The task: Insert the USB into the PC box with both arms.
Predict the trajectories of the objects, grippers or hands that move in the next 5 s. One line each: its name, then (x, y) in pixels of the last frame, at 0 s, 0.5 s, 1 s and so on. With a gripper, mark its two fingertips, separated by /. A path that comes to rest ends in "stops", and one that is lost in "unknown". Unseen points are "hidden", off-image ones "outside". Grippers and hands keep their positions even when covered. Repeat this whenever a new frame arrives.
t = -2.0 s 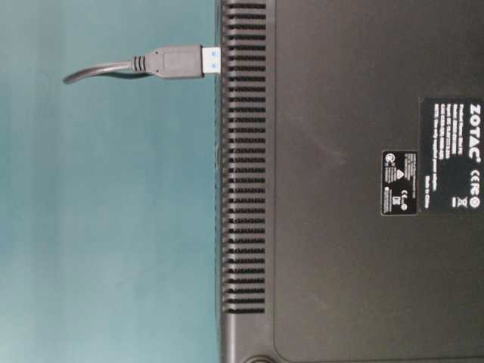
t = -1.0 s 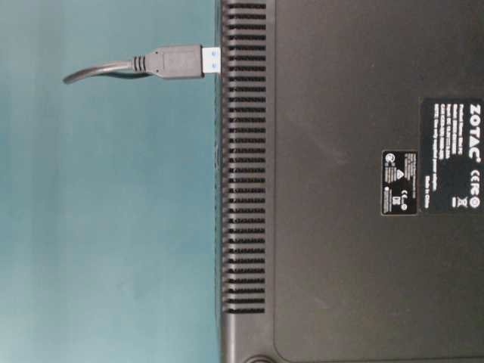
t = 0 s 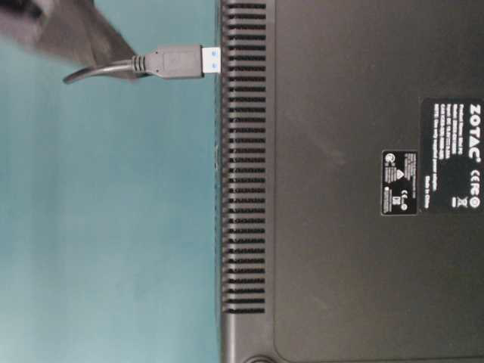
black USB cable plug: (179, 62) (179, 62) (179, 62) (179, 62) (167, 72) (132, 123) (165, 153) (167, 155) (169, 158) (172, 159) (182, 157)
black robot gripper: (100, 61)/(139, 74) (154, 63)/(164, 67) (182, 62)/(191, 74) (187, 66)/(187, 70) (175, 75)/(176, 78) (142, 125)/(144, 127) (175, 155)/(177, 156) (178, 157)/(179, 158) (180, 159)/(181, 160) (184, 161)/(185, 161) (197, 158)/(198, 159)

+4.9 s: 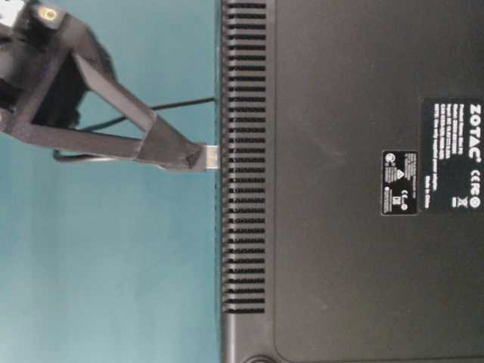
black robot gripper: (197, 158)/(198, 159) (197, 158)/(198, 159) (201, 153)/(200, 155) (205, 148)/(202, 151) (209, 142)/(203, 147) (177, 146)/(177, 150) (172, 163)/(175, 162) (171, 171)/(176, 166) (175, 173)/(179, 166) (178, 175)/(182, 166) (181, 175)/(184, 166)

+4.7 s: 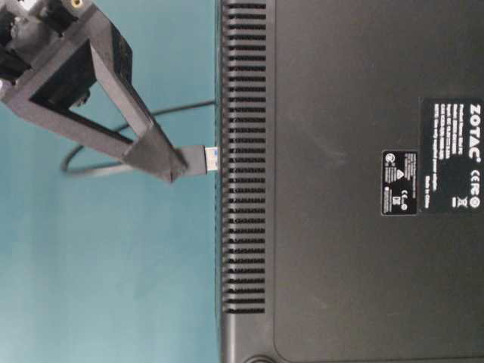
black robot gripper: (180, 175)/(183, 166) (182, 175)/(185, 166) (185, 175)/(188, 166) (196, 170)/(197, 164) (182, 173)/(185, 165) (142, 181)/(151, 169) (141, 178)/(149, 168) (145, 178)/(152, 168) (148, 182)/(155, 172) (153, 181)/(159, 170) (161, 178)/(167, 167)

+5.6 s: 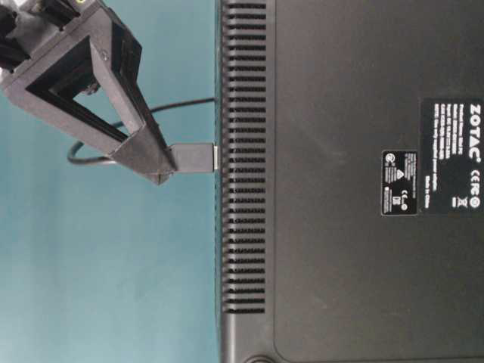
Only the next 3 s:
black robot gripper: (167, 179)/(173, 169) (170, 180)/(175, 169) (172, 180)/(177, 169) (174, 180)/(179, 169) (172, 172)/(179, 162) (169, 159)/(178, 150) (163, 113)/(171, 105)

